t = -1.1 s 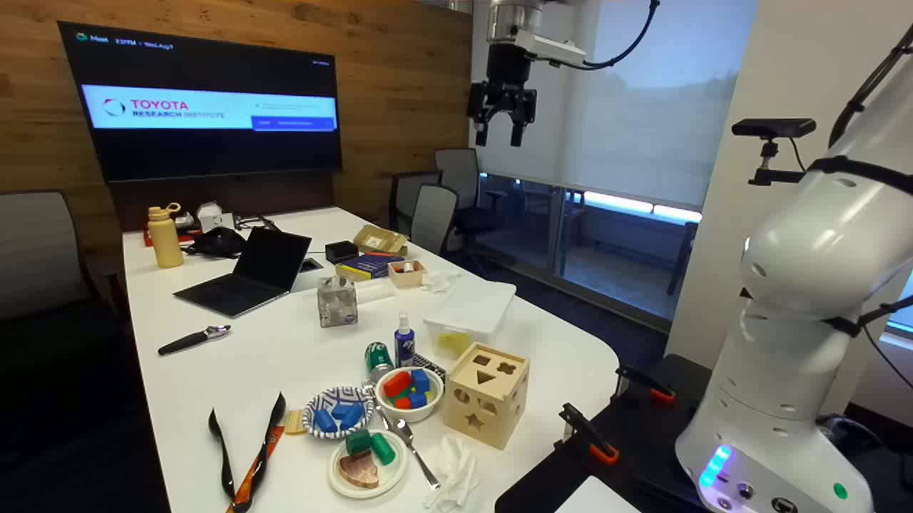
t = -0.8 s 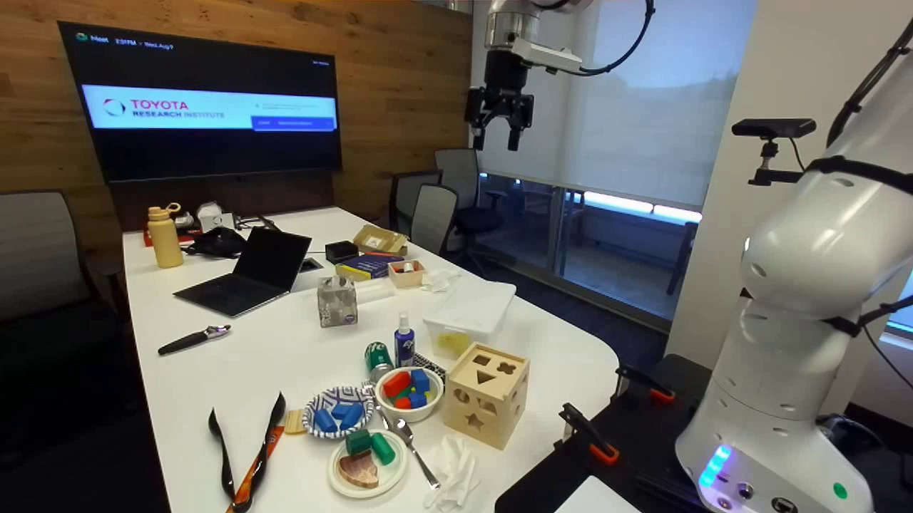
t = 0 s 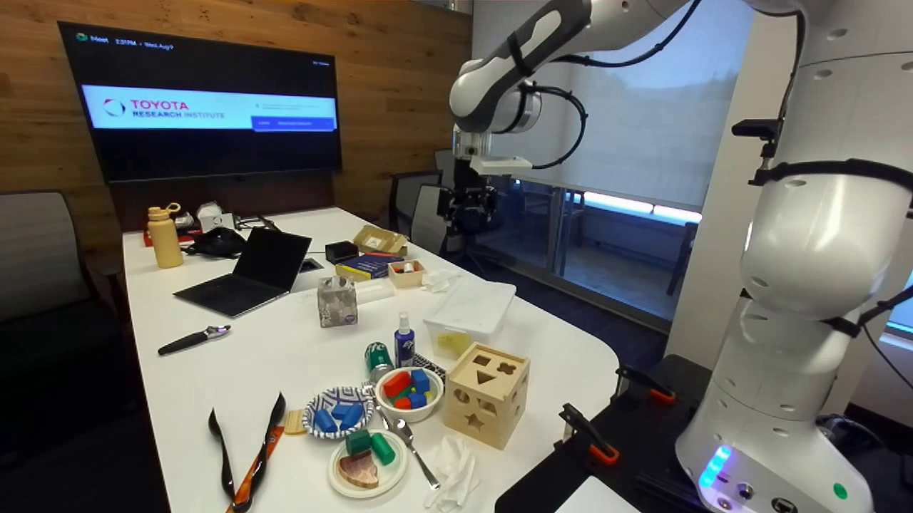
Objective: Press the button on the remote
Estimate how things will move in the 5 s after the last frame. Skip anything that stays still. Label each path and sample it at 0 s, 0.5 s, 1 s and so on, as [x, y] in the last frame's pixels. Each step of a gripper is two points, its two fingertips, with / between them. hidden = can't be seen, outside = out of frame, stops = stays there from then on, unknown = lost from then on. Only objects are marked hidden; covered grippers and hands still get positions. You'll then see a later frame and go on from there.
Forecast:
gripper: [480, 232]/[451, 236] [474, 277]/[445, 282] [470, 310]/[441, 315] [459, 336]/[442, 340] [447, 350]/[446, 350] [440, 352]/[439, 352] [435, 358]/[434, 358] stops

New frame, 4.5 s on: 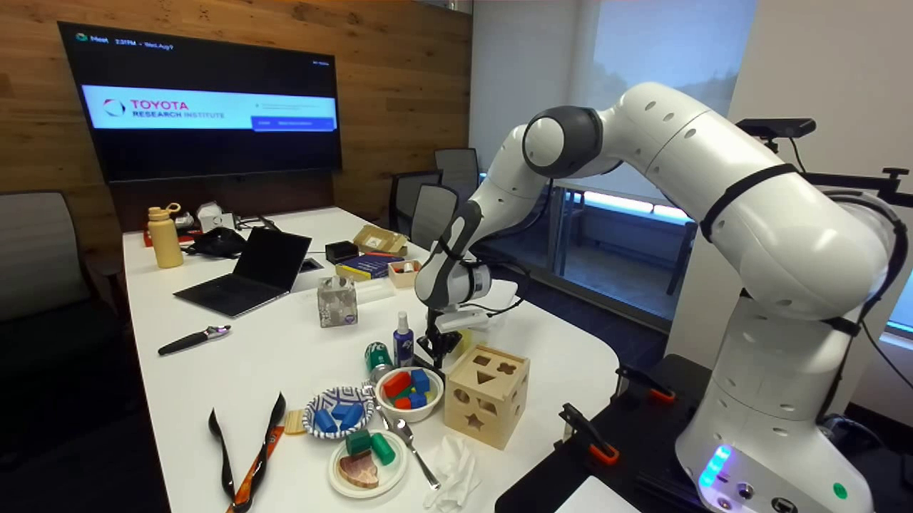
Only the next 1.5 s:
gripper: [438, 366]/[438, 366] [434, 360]/[434, 360] [425, 338]/[424, 338] [432, 312]/[422, 314]

